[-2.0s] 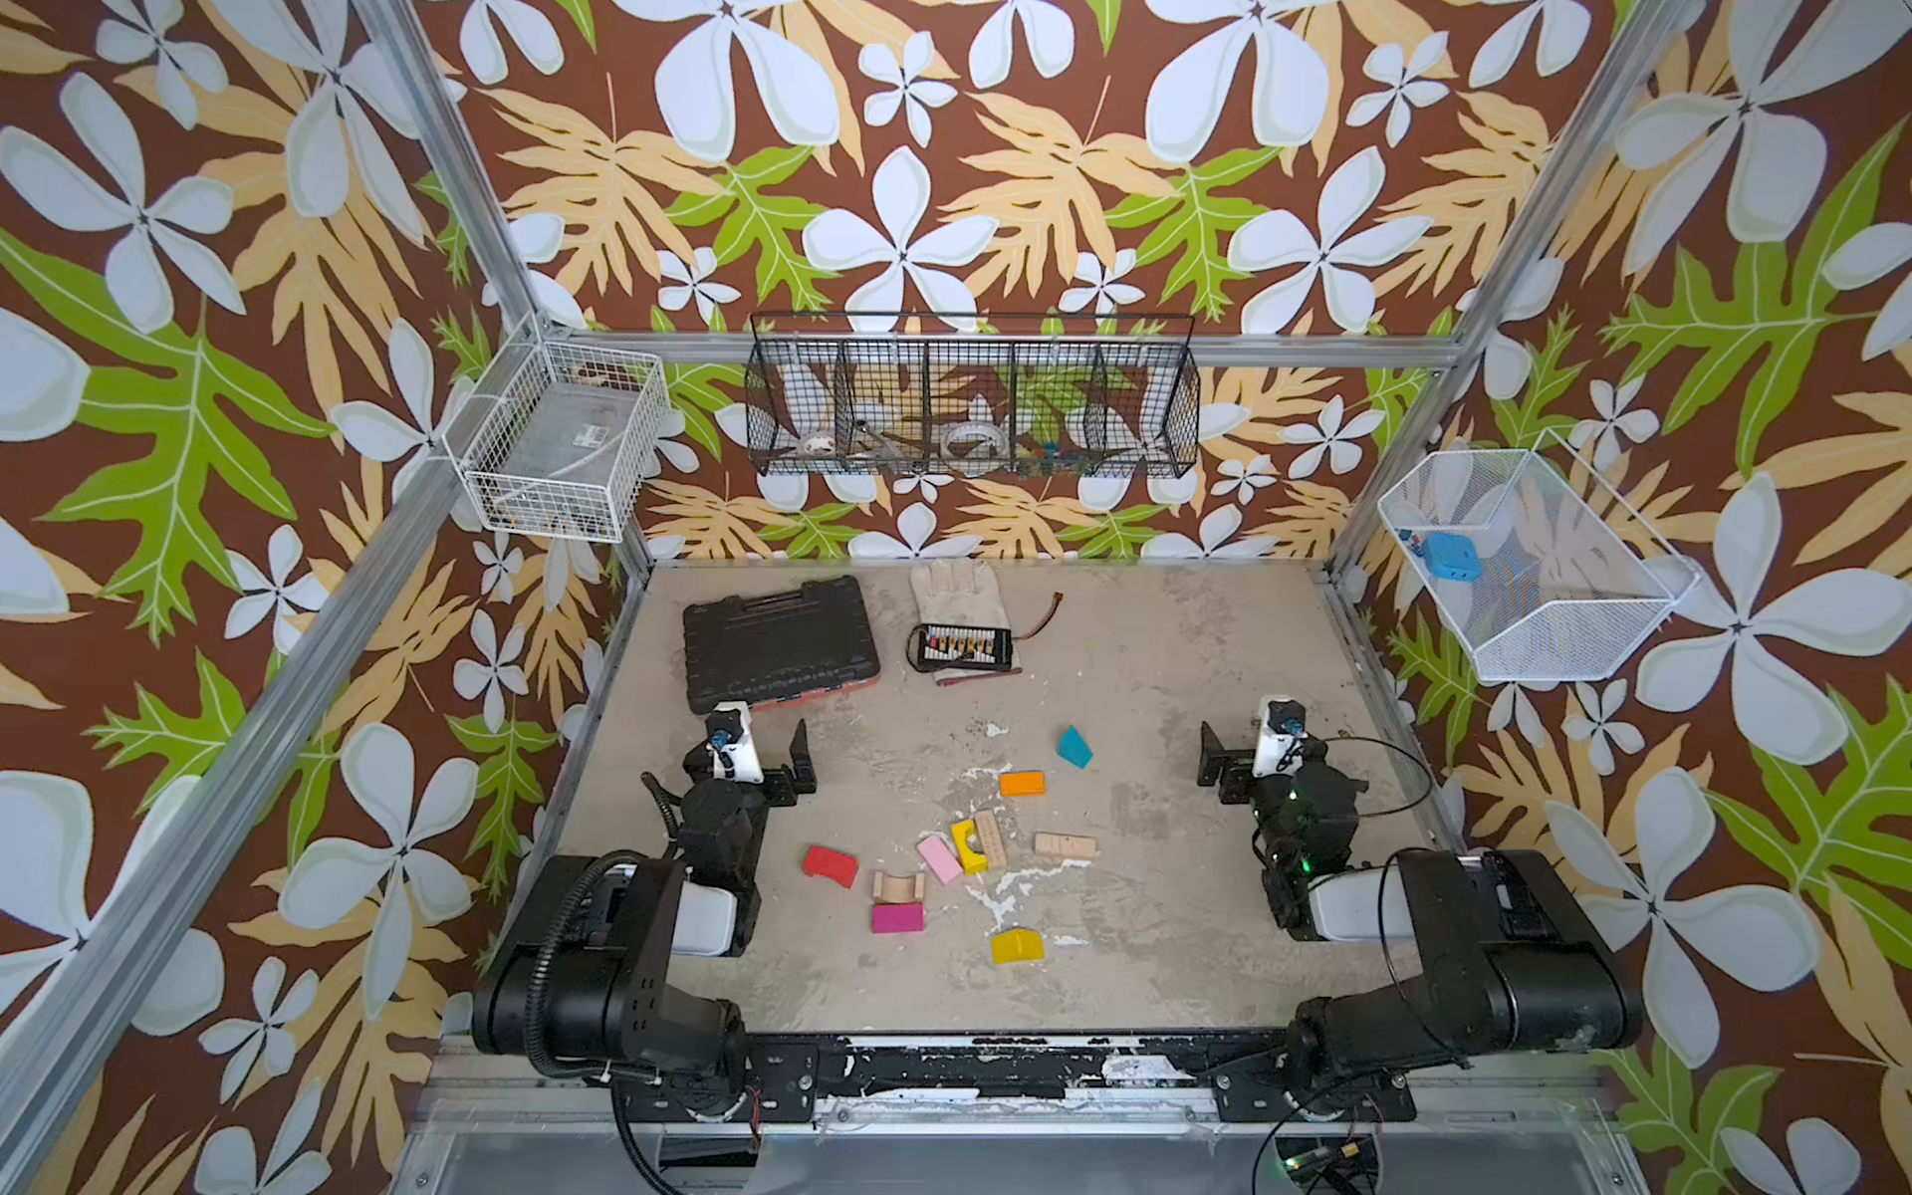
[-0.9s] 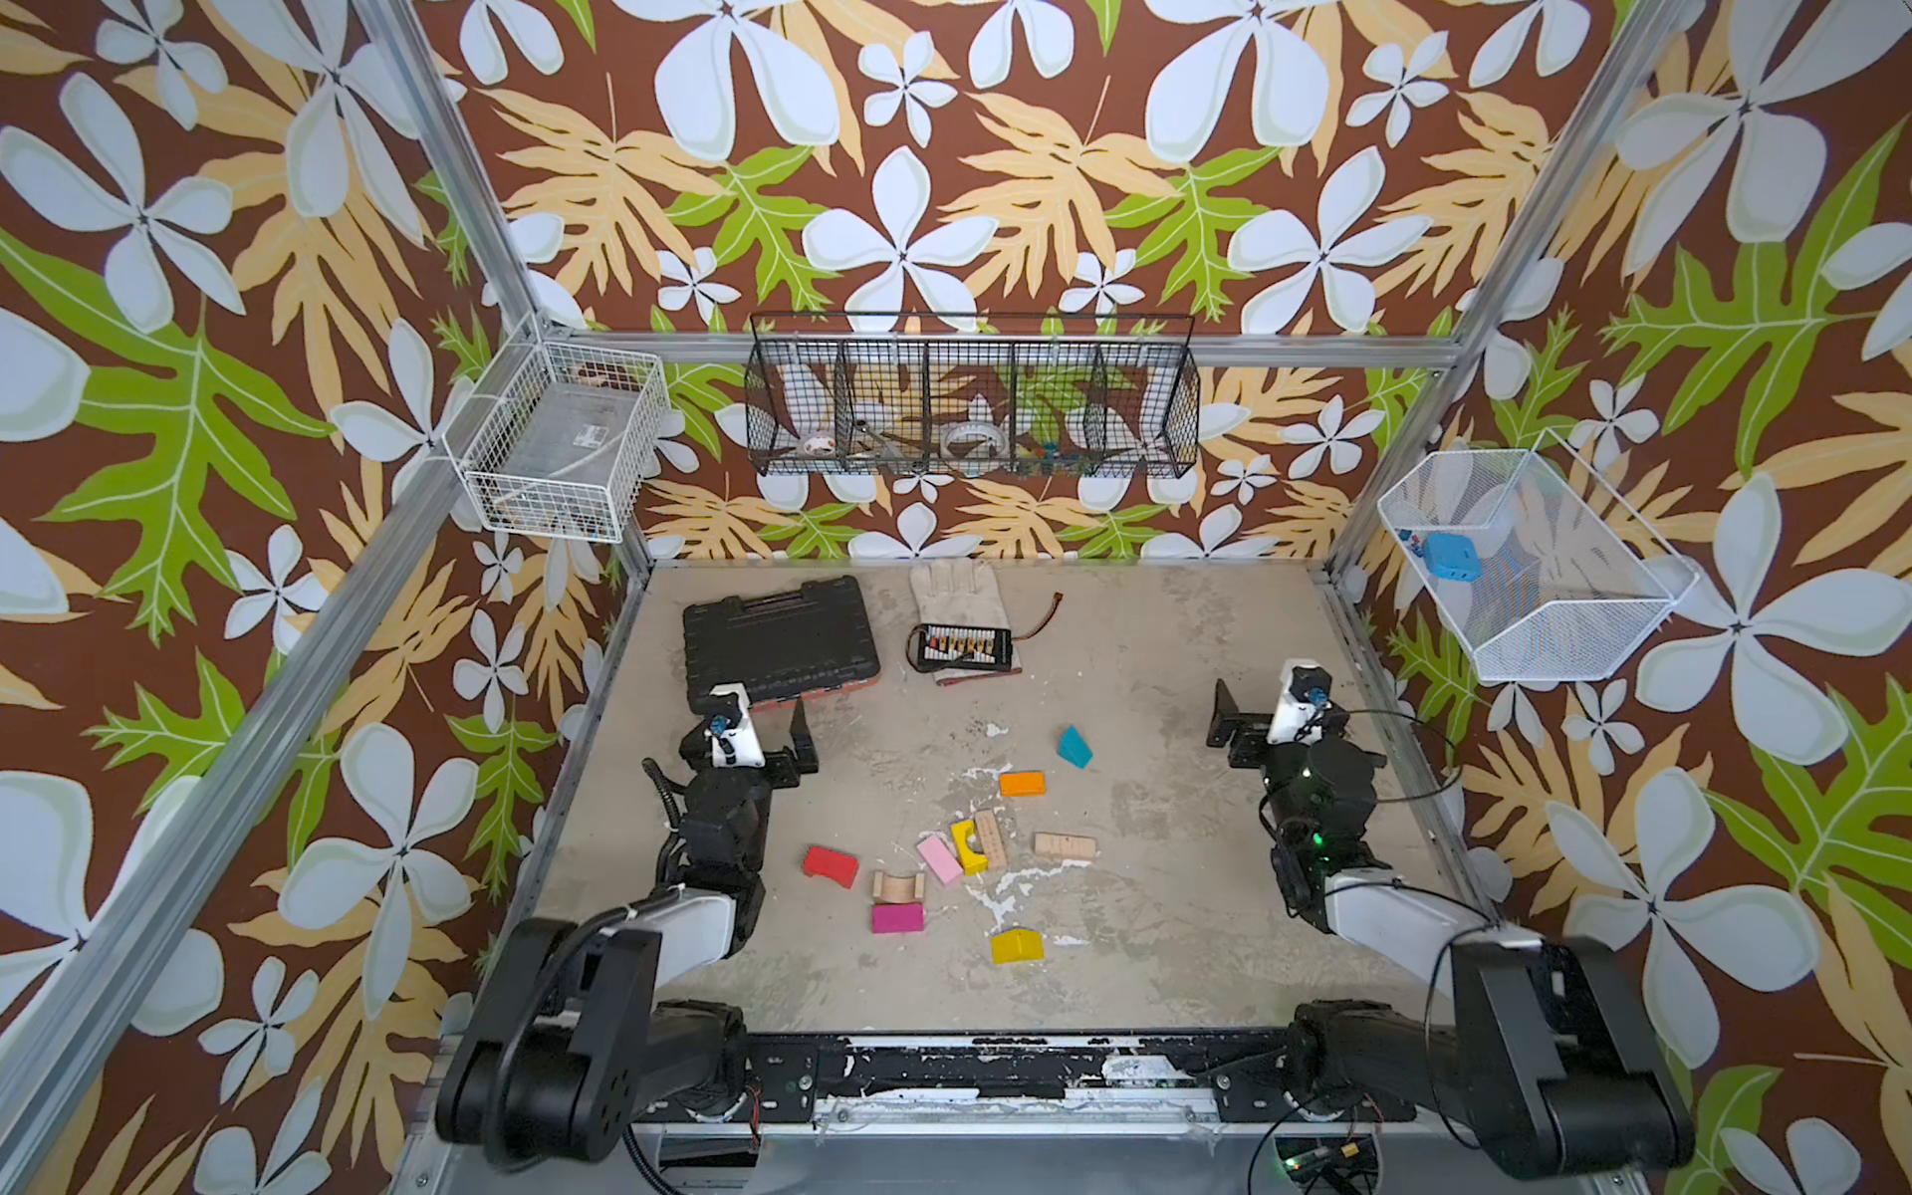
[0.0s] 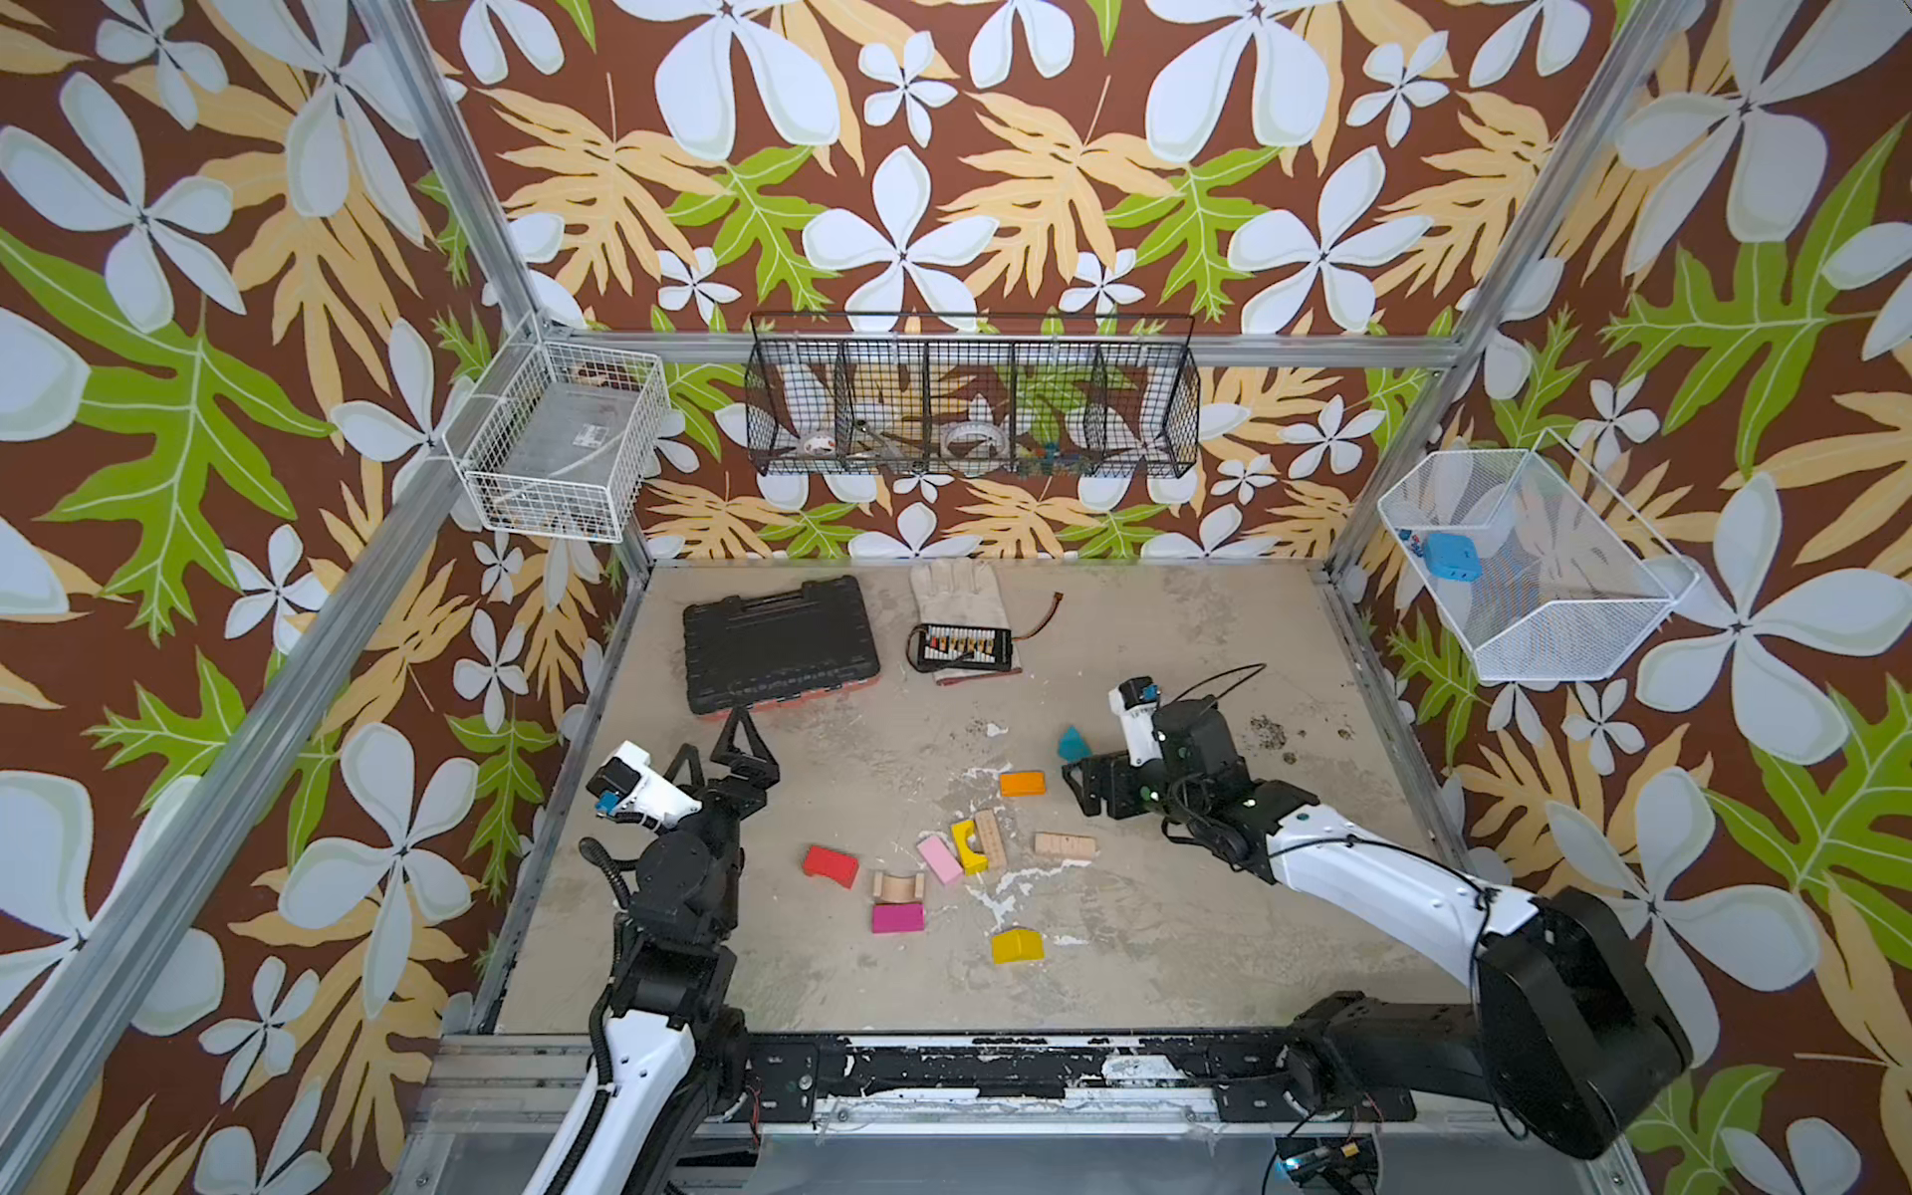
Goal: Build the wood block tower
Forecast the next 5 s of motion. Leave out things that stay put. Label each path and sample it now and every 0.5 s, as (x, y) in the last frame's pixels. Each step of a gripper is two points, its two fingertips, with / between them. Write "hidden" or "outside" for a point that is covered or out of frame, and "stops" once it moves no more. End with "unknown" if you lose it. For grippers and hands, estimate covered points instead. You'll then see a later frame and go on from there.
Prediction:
robot's right gripper: (1066, 770)/(1124, 760) (1025, 847)/(1078, 824) (1021, 872)/(1065, 844) (1037, 879)/(1059, 865) (1017, 801)/(1033, 793) (1029, 739)/(1044, 735) (1047, 756)/(1062, 752) (1084, 750)/(1099, 748) (1060, 757)/(1075, 755) (1046, 745)/(1087, 737) (1080, 727)/(1127, 720)

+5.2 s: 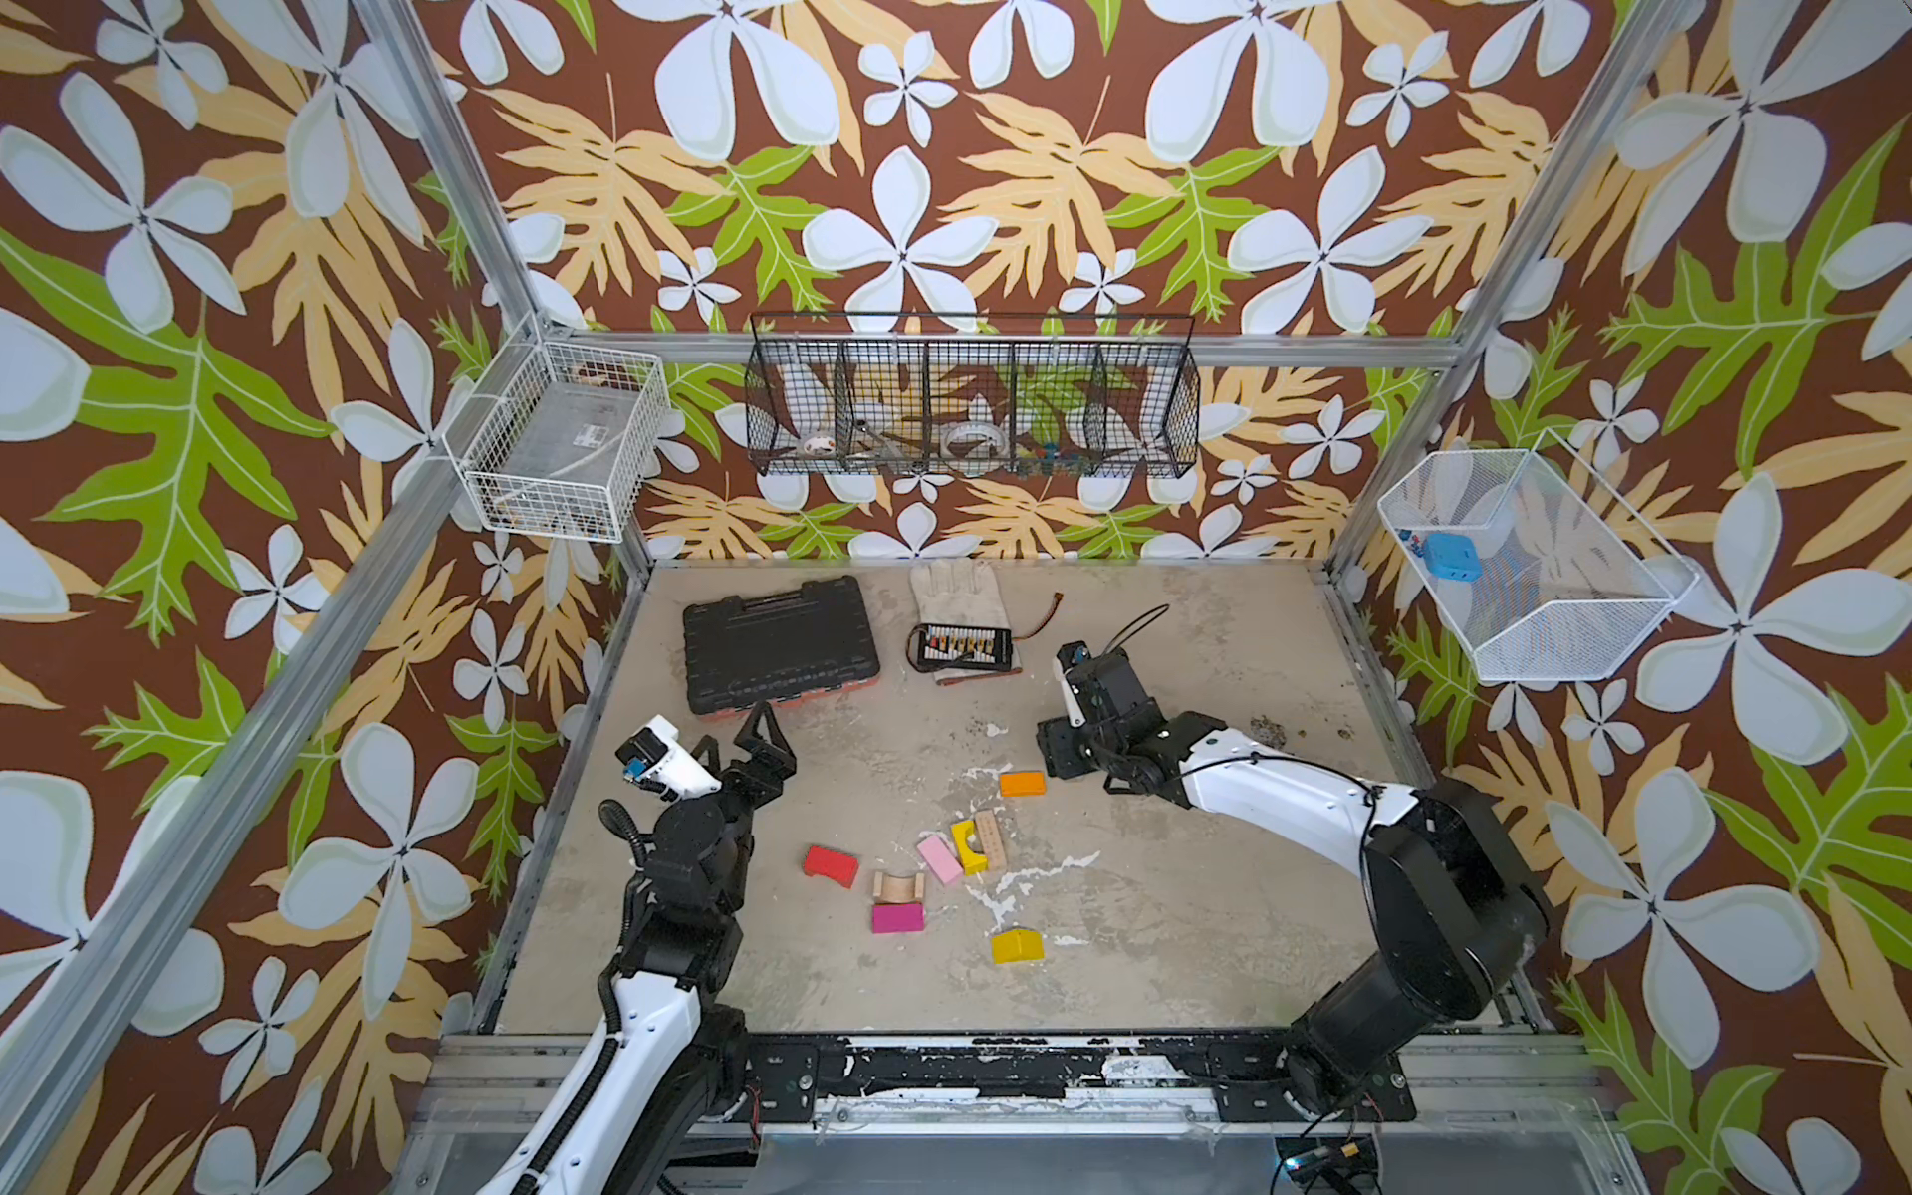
orange block: (1022, 783) hidden hidden hidden hidden hidden hidden hidden hidden hidden (1070, 750)
robot's left gripper: (709, 738)/(761, 704) (712, 736)/(764, 703) (711, 736)/(763, 703) (711, 736)/(763, 703) (717, 732)/(769, 700) (745, 711)/(796, 681) (819, 703)/(877, 679) (823, 785)/(885, 771) stops
robot's right gripper: (1039, 740)/(1084, 729) (980, 784)/(1021, 765) (991, 799)/(1019, 783) (1004, 797)/(1028, 783) (1011, 800)/(1037, 784) (1014, 806)/(1035, 794) (1026, 790)/(1040, 783) (1062, 736)/(1077, 734) stops

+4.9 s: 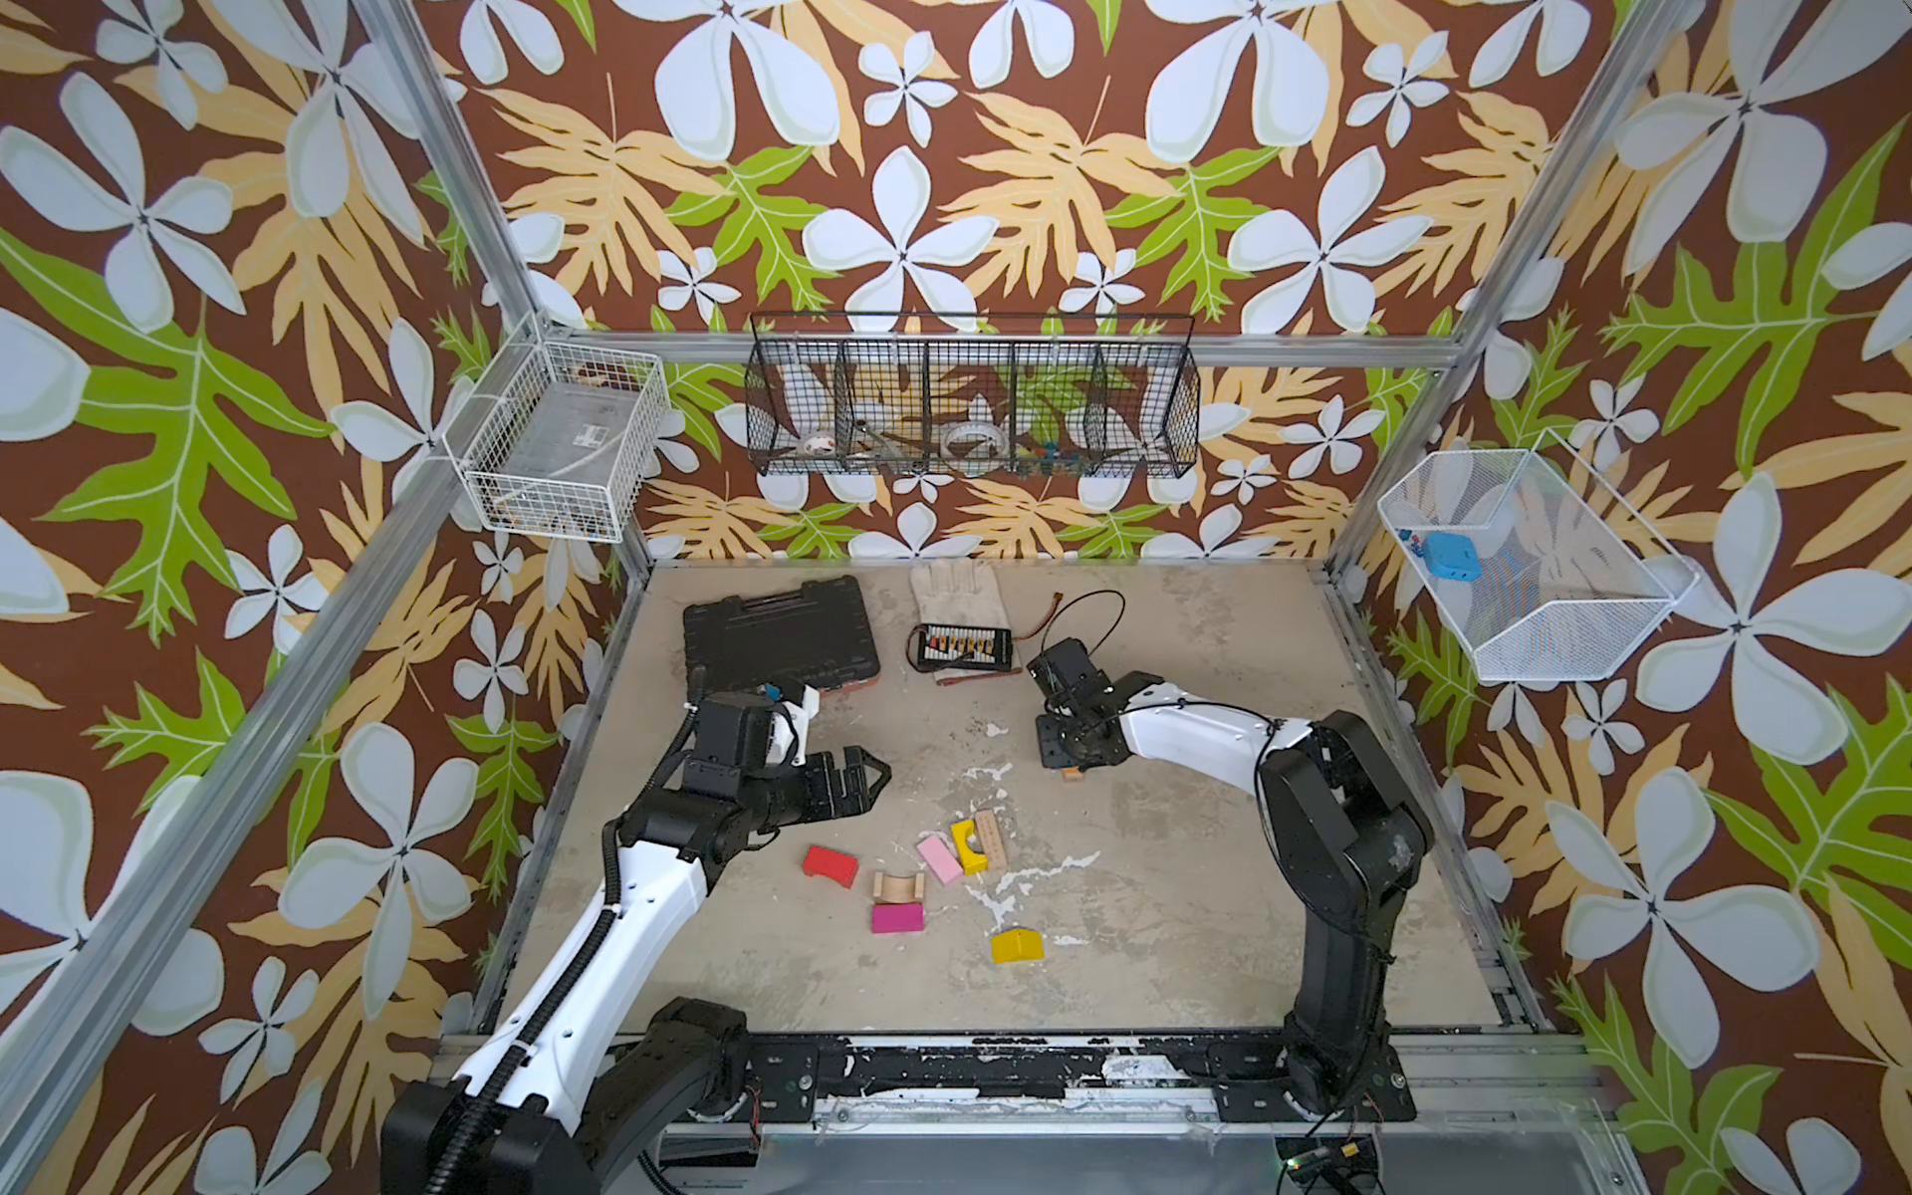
yellow arch block: (968, 845) (968, 845) (968, 845) (968, 845) hidden hidden hidden hidden hidden hidden (1034, 756)
robot's right gripper: (1053, 747)/(1080, 744) (1058, 742)/(1088, 738) (968, 797)/(1005, 777) (939, 839)/(967, 822) (955, 851)/(972, 841) (954, 835)/(961, 831) (1000, 755)/(1008, 753) (1017, 750)/(1025, 748) (1021, 754)/(1028, 751) (1024, 751)/(1035, 748) (1015, 736)/(1058, 727)

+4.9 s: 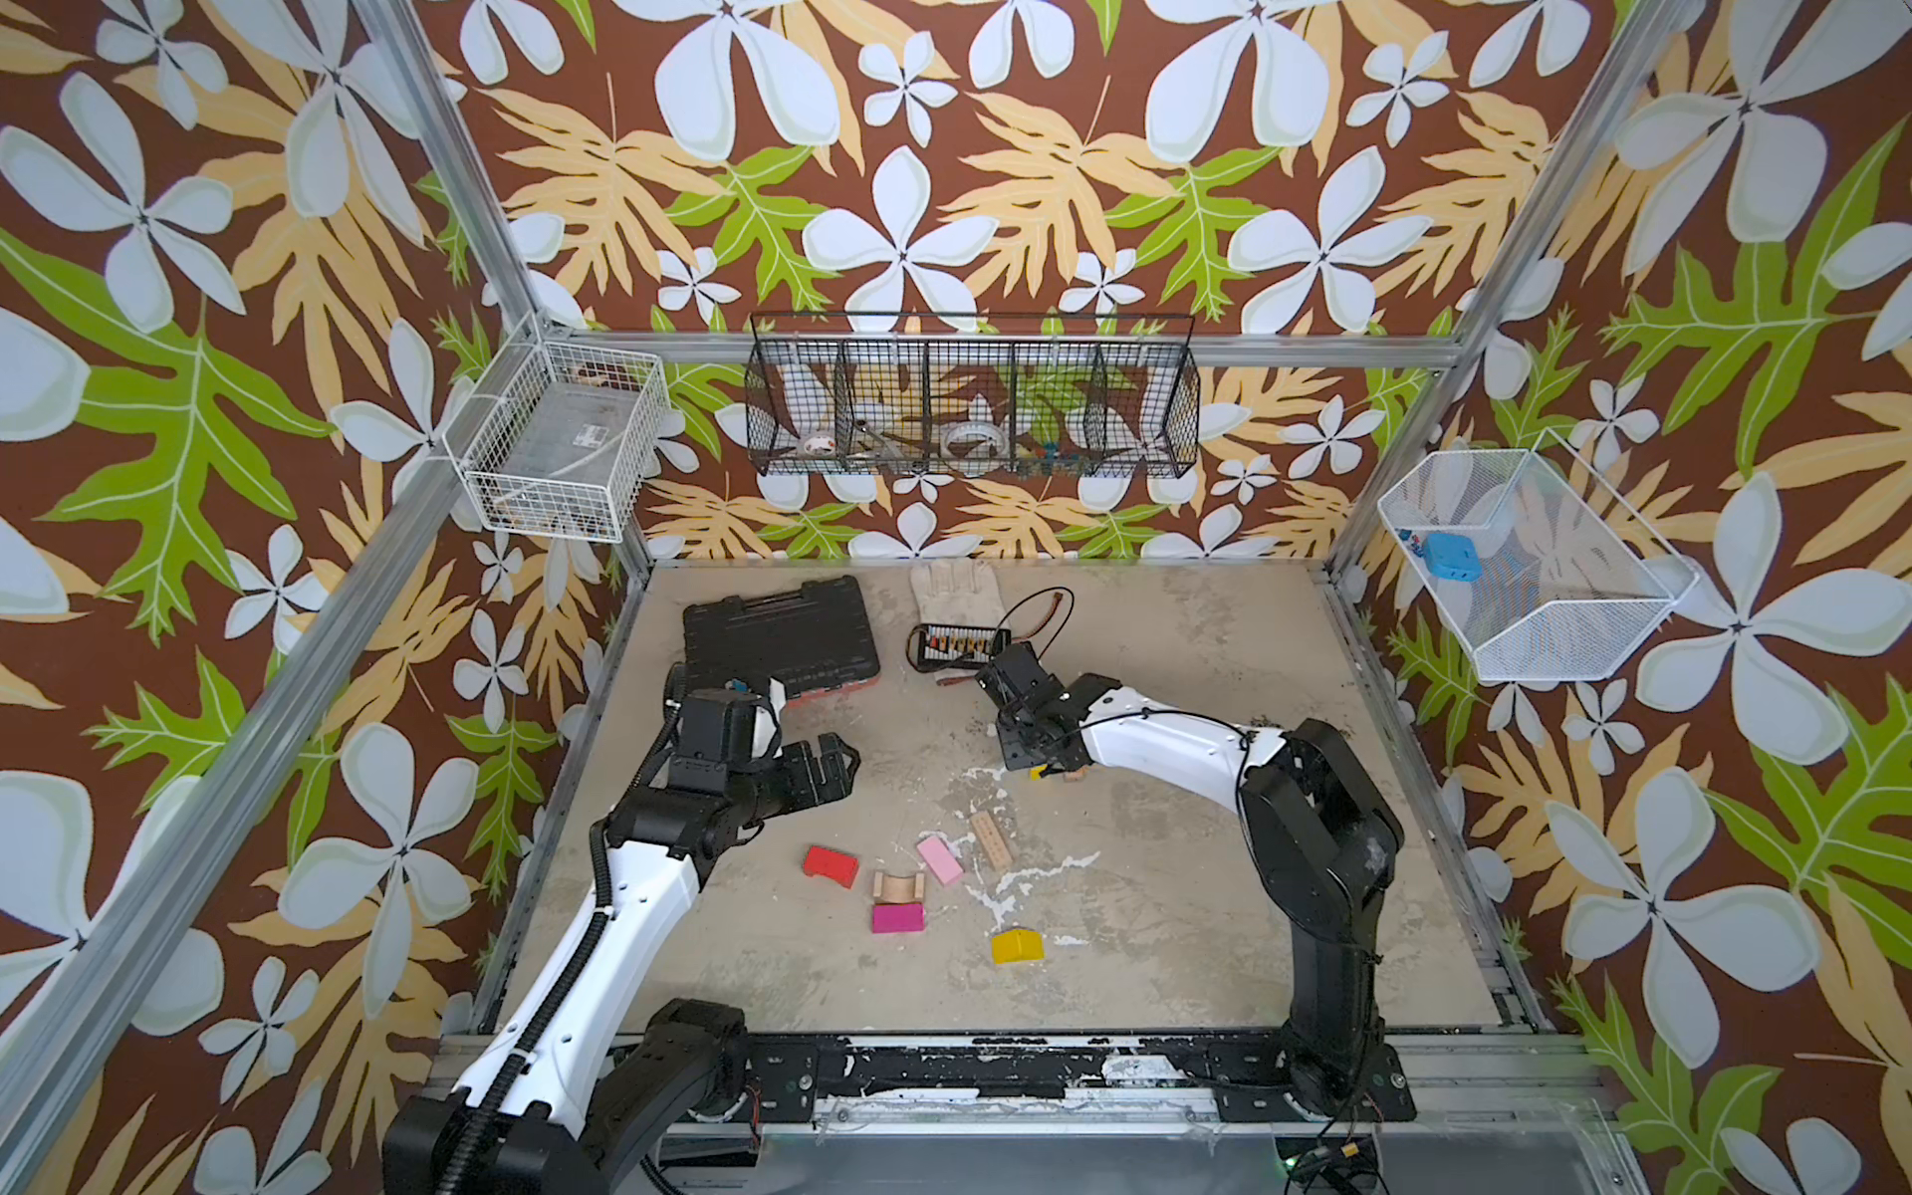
robot's right gripper: (1019, 741)/(1051, 733) (1011, 748)/(1079, 730) (1032, 757)/(1092, 743) (1036, 757)/(1093, 744) (1032, 749)/(1089, 736) (1035, 741)/(1087, 729) (1035, 733)/(1090, 722) (987, 841)/(1035, 809) (973, 850)/(1010, 826) (971, 839)/(1006, 816) (934, 860)/(967, 834)

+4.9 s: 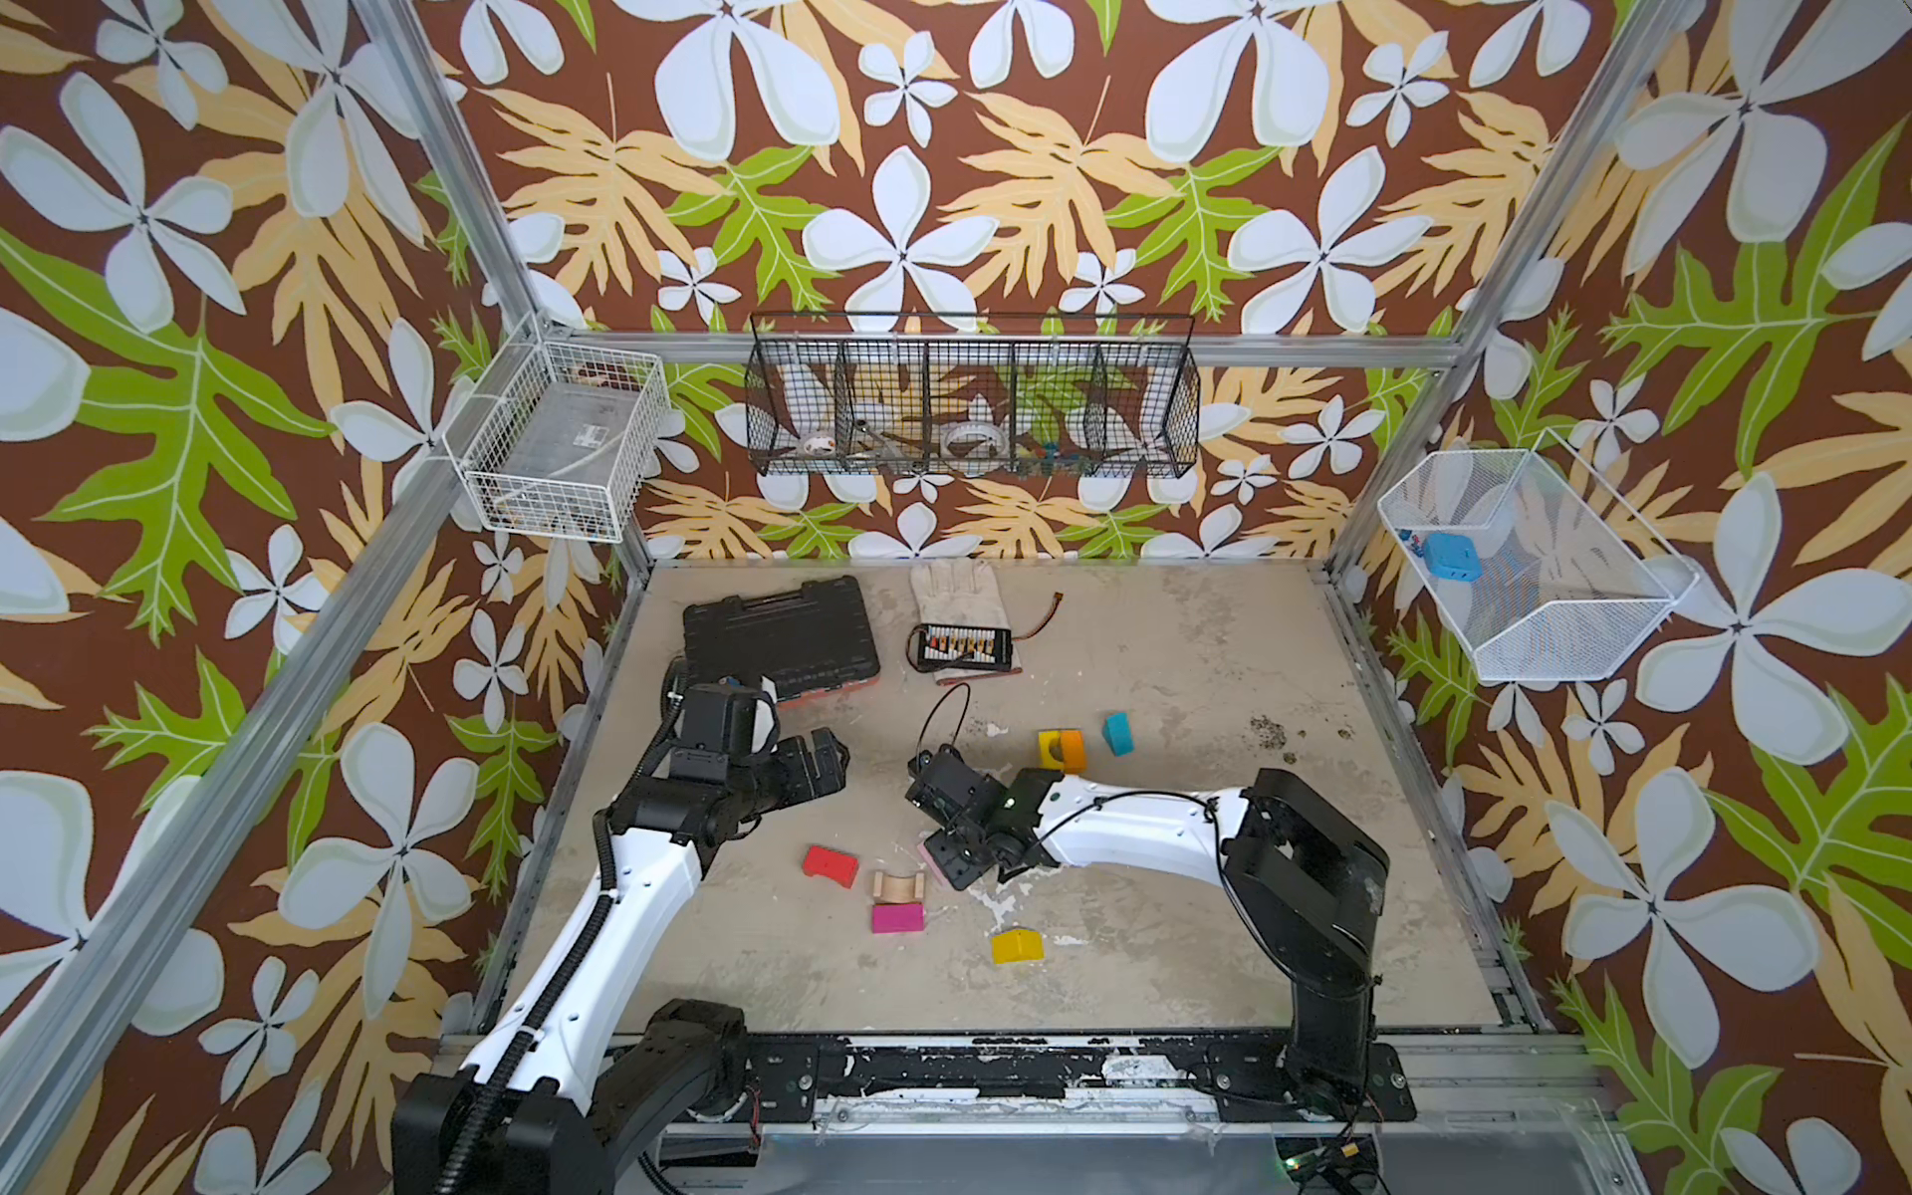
robot's right gripper: (941, 858)/(973, 834) (930, 871)/(957, 849) (954, 801)/(971, 790) (1054, 727)/(1073, 724) (1061, 741)/(1078, 738) (1062, 750)/(1079, 747) (1063, 751)/(1080, 748) (1053, 748)/(1094, 743) (998, 800)/(1041, 779) (972, 836)/(1001, 818) (981, 840)/(996, 831)

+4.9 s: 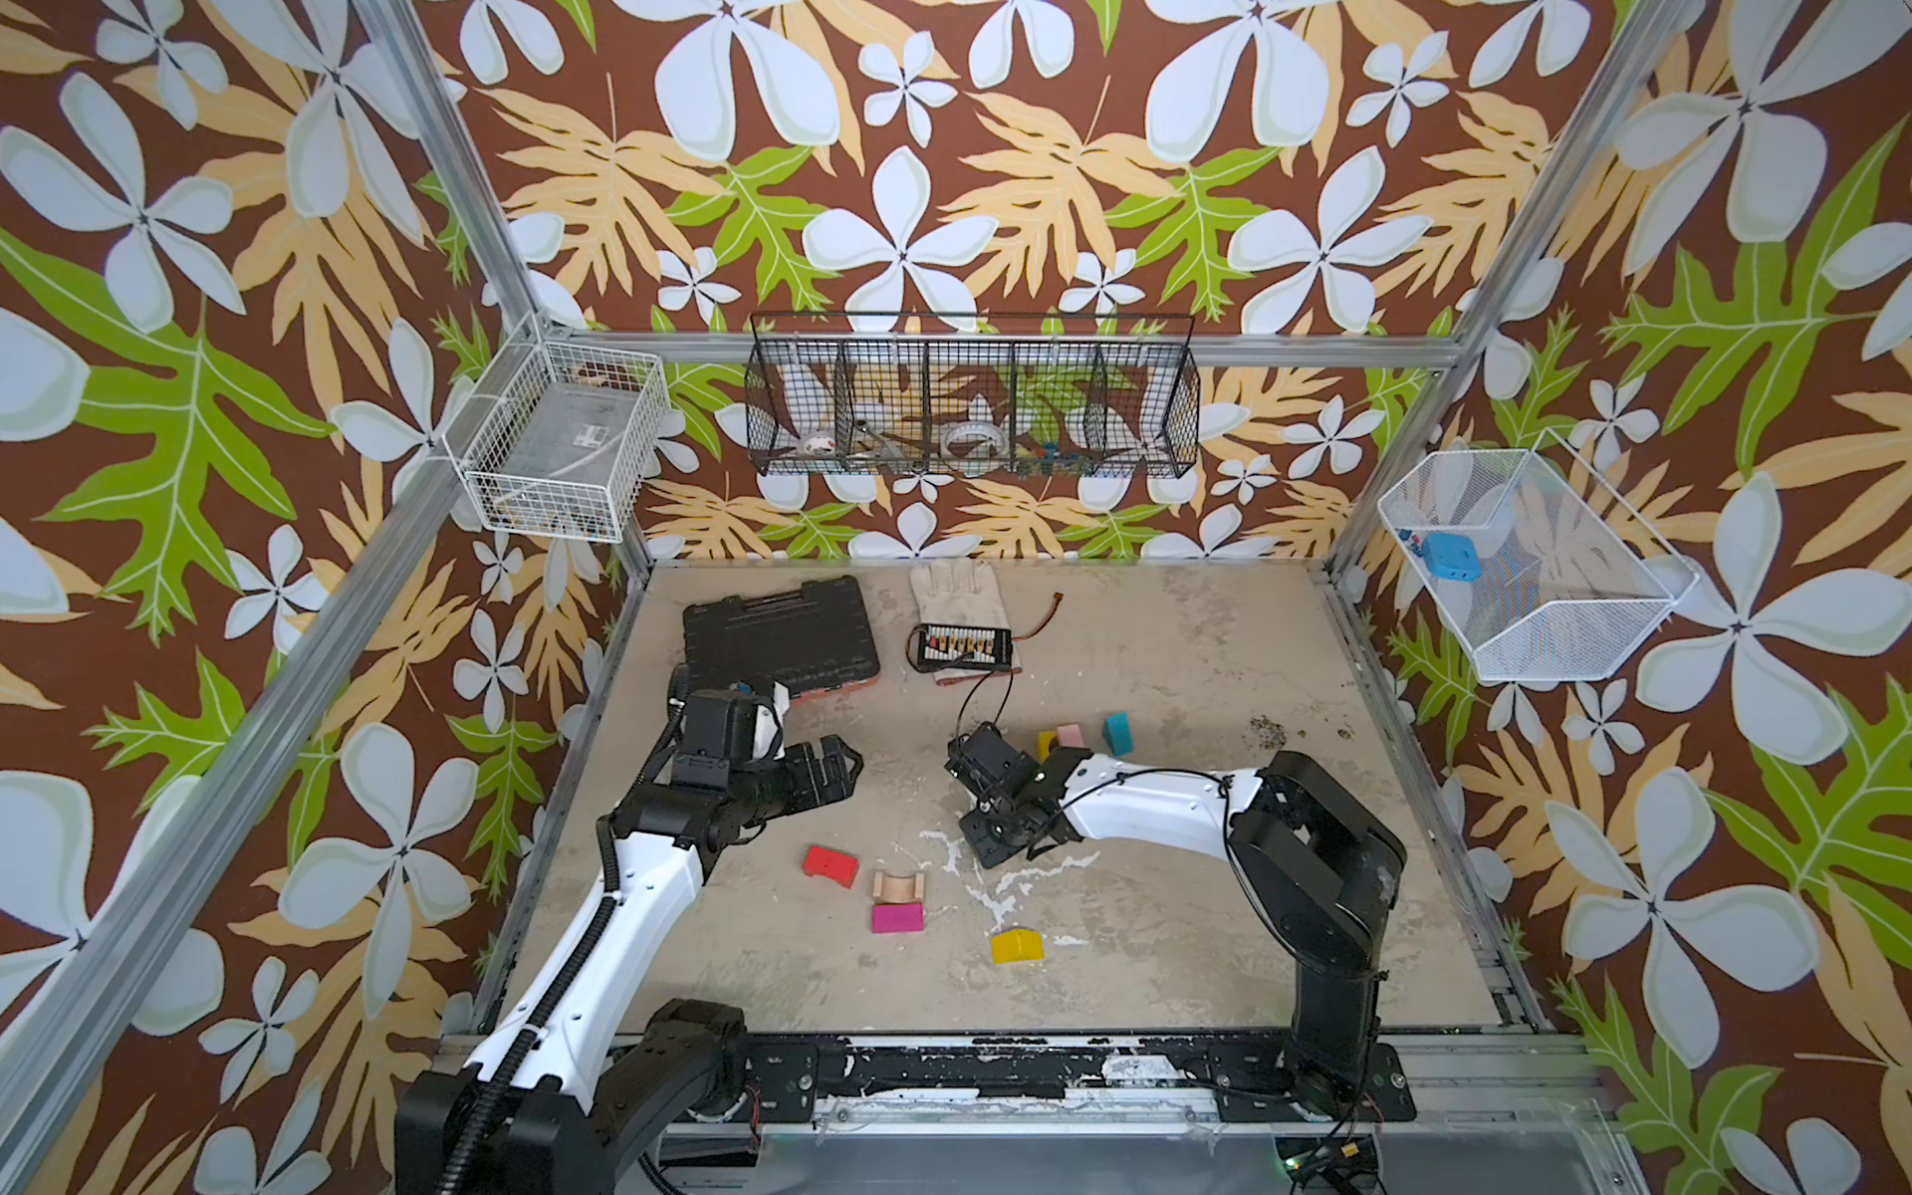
robot's right gripper: (979, 841)/(998, 829) (985, 831)/(997, 823) (1033, 747)/(1047, 744) (1036, 734)/(1050, 731) (1038, 740)/(1053, 737) (1036, 743)/(1056, 739) (1034, 738)/(1061, 733) (1023, 724)/(1090, 714) (1037, 736)/(1092, 727) stops

